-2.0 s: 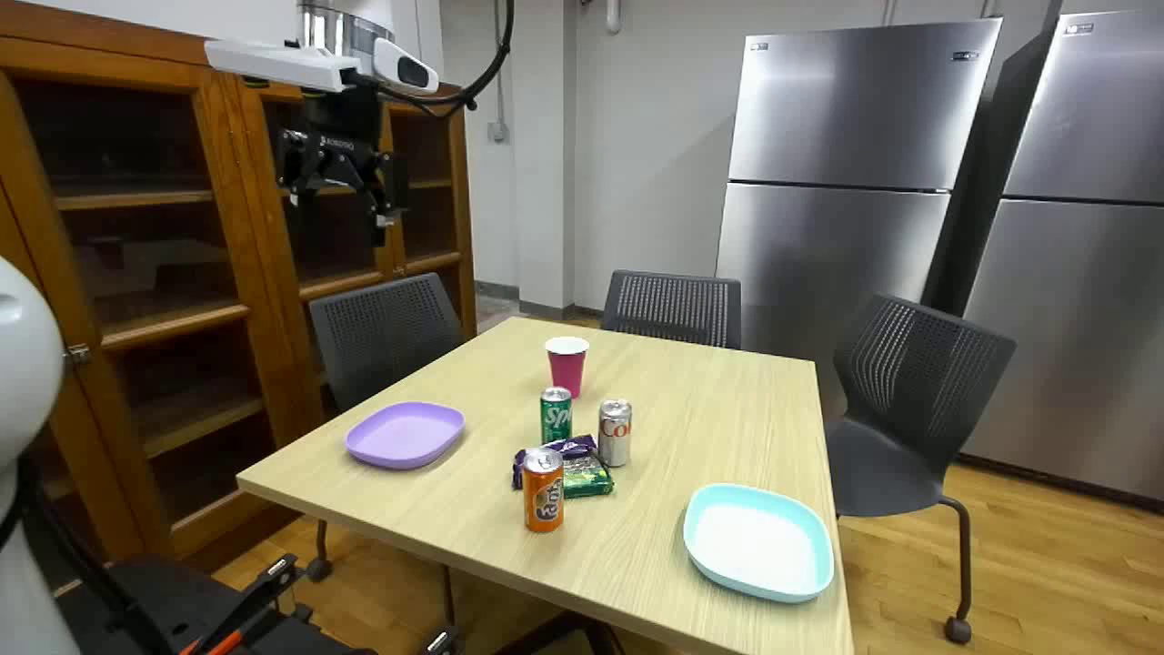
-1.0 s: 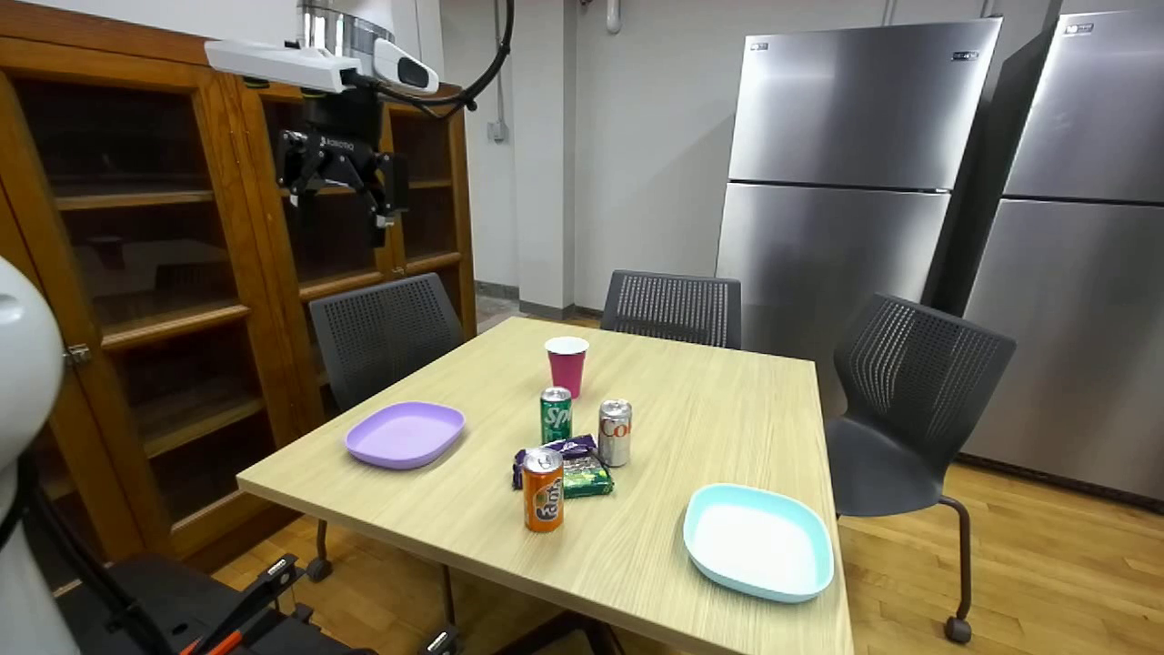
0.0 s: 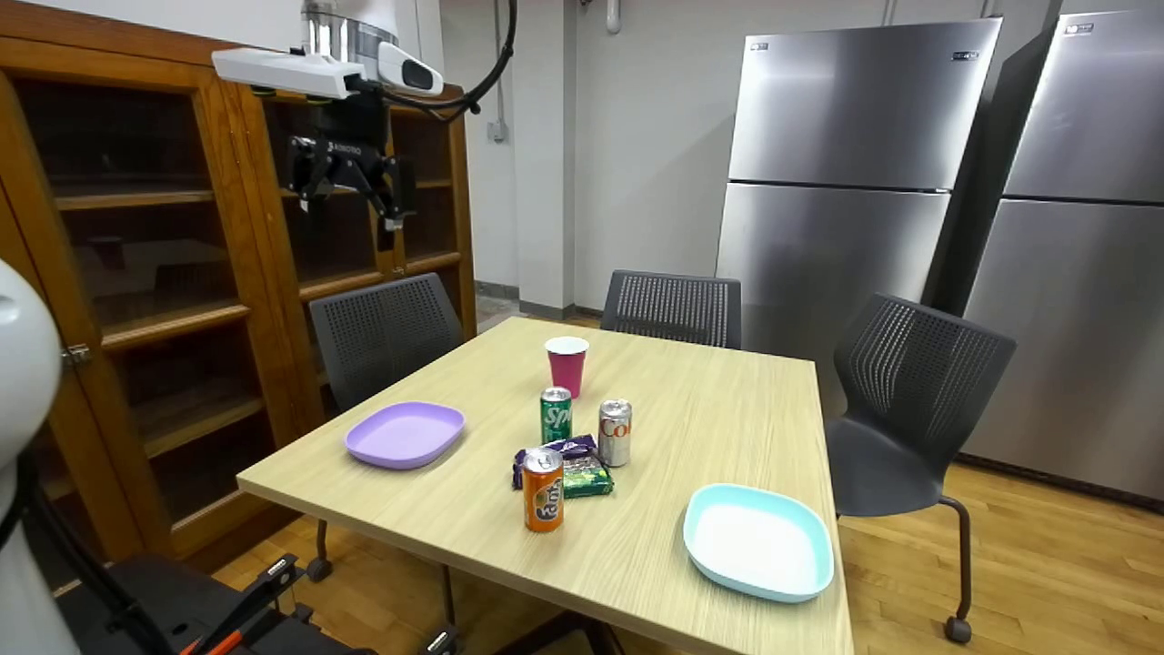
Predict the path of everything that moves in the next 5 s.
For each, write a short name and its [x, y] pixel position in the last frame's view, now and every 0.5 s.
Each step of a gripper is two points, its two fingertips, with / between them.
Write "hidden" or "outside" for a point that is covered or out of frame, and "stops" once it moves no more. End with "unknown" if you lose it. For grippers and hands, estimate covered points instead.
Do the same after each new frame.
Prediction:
gripper: [387, 250]/[322, 236] [425, 268]/[365, 259] [466, 302]/[412, 292] [502, 341]/[453, 327] [523, 383]/[479, 364] [543, 418]/[503, 396] [557, 448]/[520, 425] [562, 466]/[528, 443] [562, 482]/[529, 458] [558, 488]/[532, 468] [553, 485]/[532, 468]

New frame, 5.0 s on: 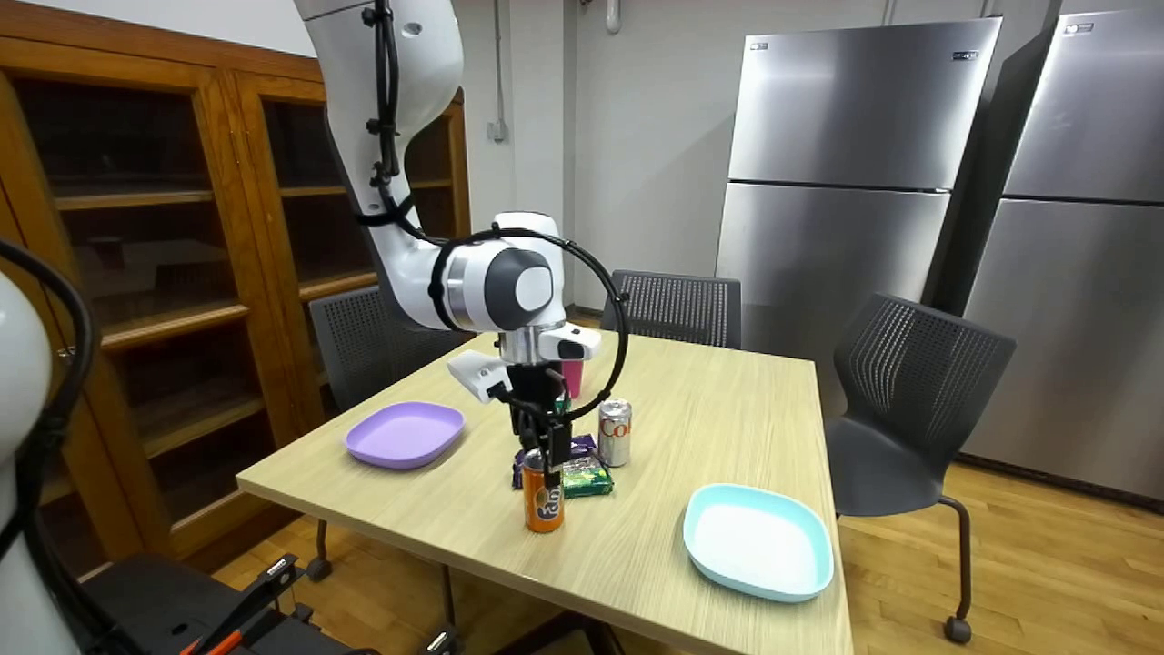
orange Fanta can: [542, 491] [527, 455] [484, 428] [440, 402] [416, 393] [404, 392] stops
gripper: [553, 485]/[532, 468] [537, 450]/[516, 436] [499, 414]/[477, 404] [450, 393]/[428, 386] [423, 381]/[400, 375] [412, 381]/[389, 377] [409, 384]/[387, 380] [412, 385]/[390, 381] [416, 384]/[392, 381] [423, 372]/[391, 367] [438, 348]/[407, 344]

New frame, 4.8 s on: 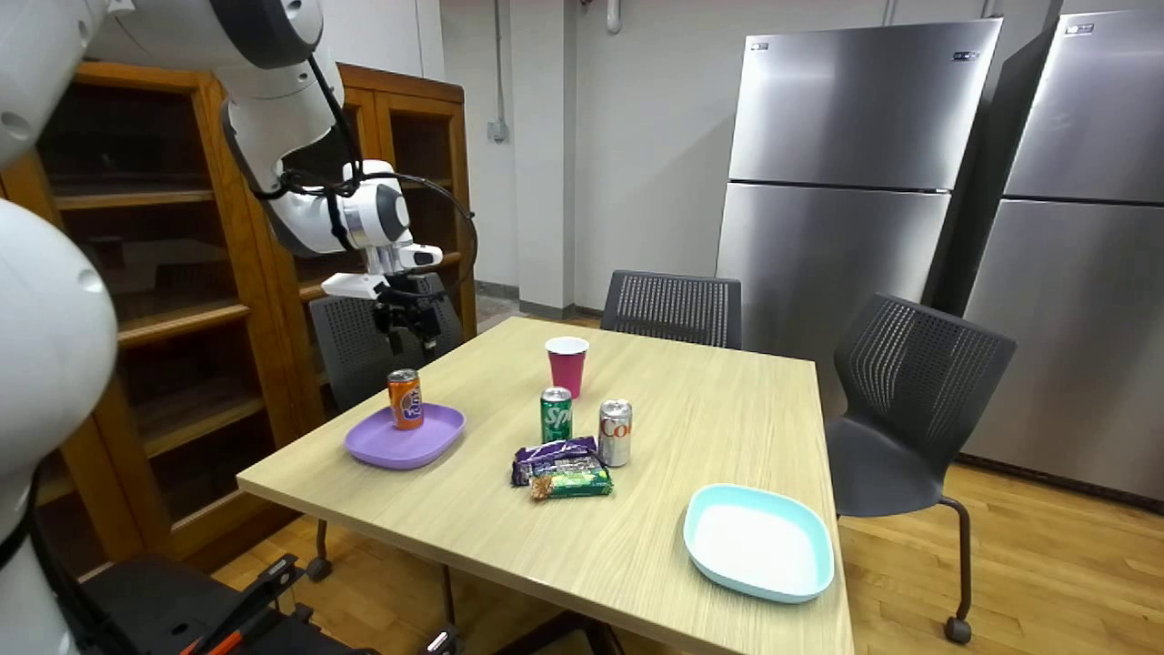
gripper: [431, 358]/[400, 354] [451, 337]/[419, 332] [479, 336]/[448, 329] [508, 356]/[476, 347] [526, 384]/[494, 370] [536, 400]/[506, 383] [545, 408]/[515, 391] [556, 409]/[526, 393] [564, 411]/[535, 395] [568, 414]/[543, 401] [565, 413]/[545, 402]

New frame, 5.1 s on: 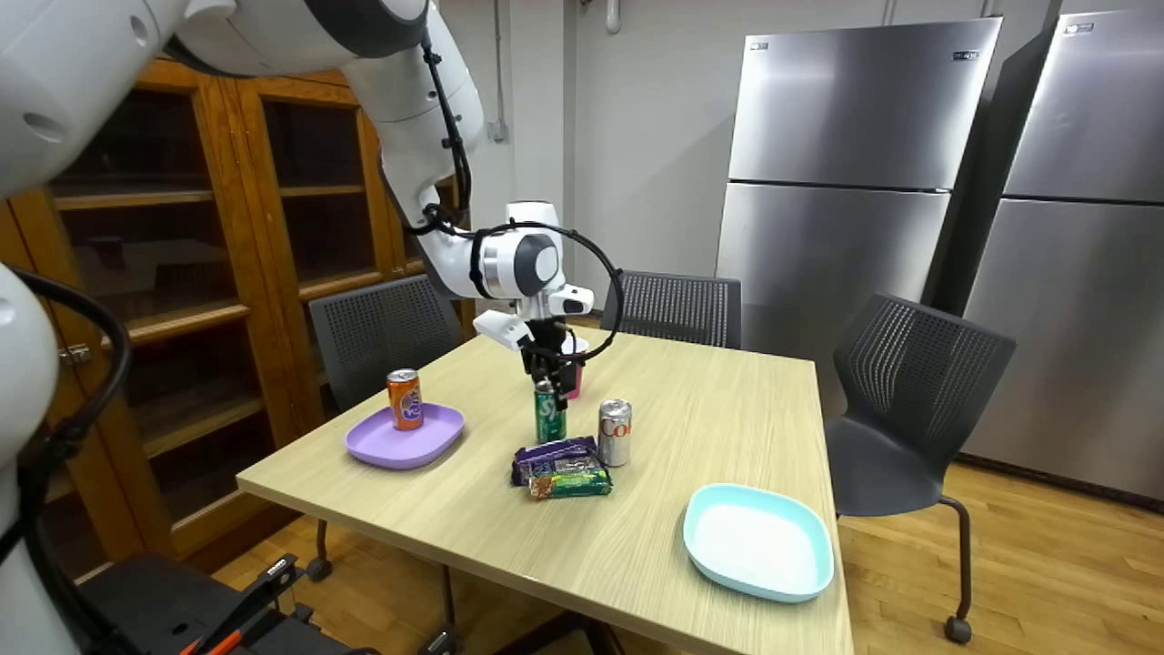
green Sprite can: [551, 413] [525, 394] [484, 383] [446, 385] [417, 393] [405, 403] [405, 412] [407, 414] [408, 415] stops
gripper: [563, 409]/[543, 399] [542, 389]/[523, 379] [497, 378]/[477, 370] [452, 373]/[431, 366] [426, 385]/[404, 378] [417, 395]/[395, 388] [419, 406]/[397, 399] [421, 407]/[401, 399] [423, 408]/[404, 400] [423, 409]/[404, 401] [429, 400]/[401, 388]

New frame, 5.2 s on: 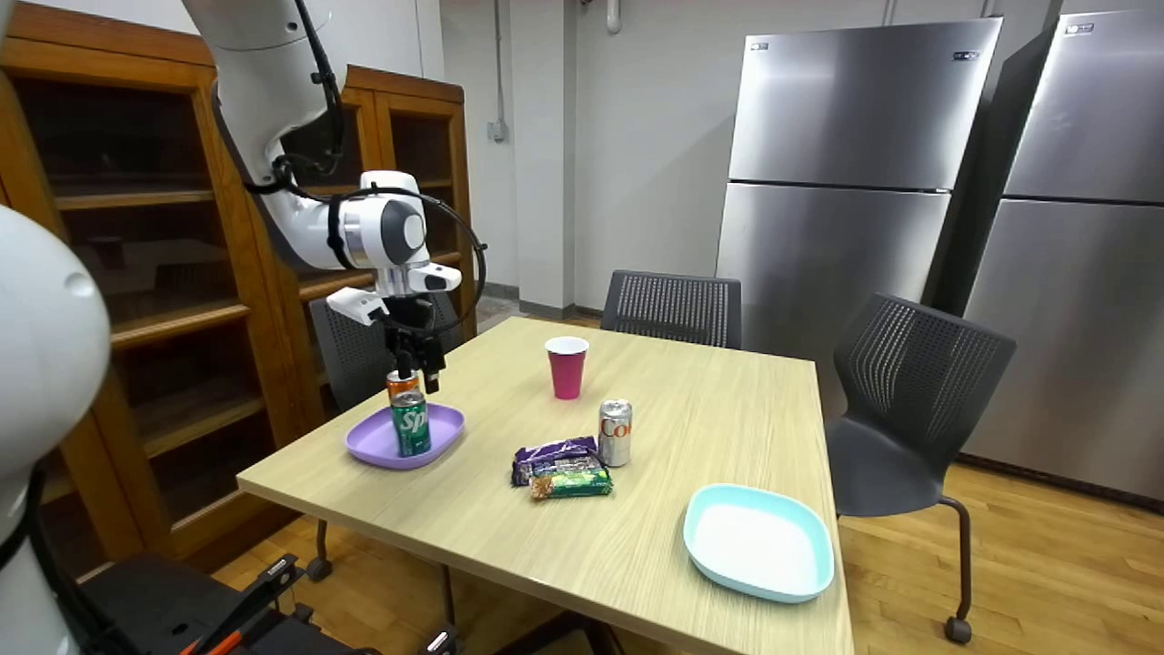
gripper: [434, 390]/[406, 378] [461, 362]/[435, 349] [493, 353]/[469, 340] [536, 363]/[511, 348] [568, 373]/[542, 357] [586, 394]/[560, 375] [608, 410]/[583, 392] [622, 423]/[598, 403] [630, 427]/[606, 407] [629, 429]/[613, 415] [634, 424]/[618, 411]

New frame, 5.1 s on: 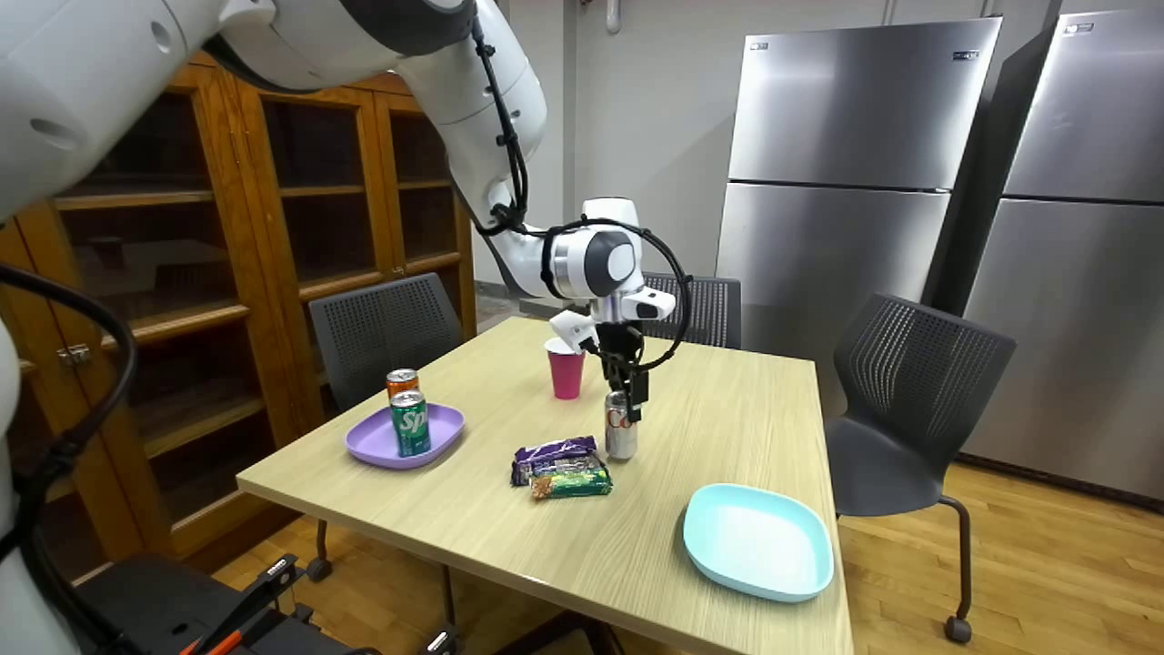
silver Diet Coke can: [620, 426] [628, 412] [610, 406] [565, 401] [511, 395] [468, 388] [453, 386] [448, 386] [442, 388] [435, 395] [433, 400]
gripper: [636, 422]/[620, 408] [647, 409]/[631, 396] [632, 401]/[616, 388] [583, 396]/[566, 384] [527, 389]/[509, 378] [482, 380]/[464, 370] [466, 374]/[447, 365] [463, 374]/[444, 366] [459, 380]/[440, 372] [450, 387]/[431, 380] [449, 392]/[430, 385]

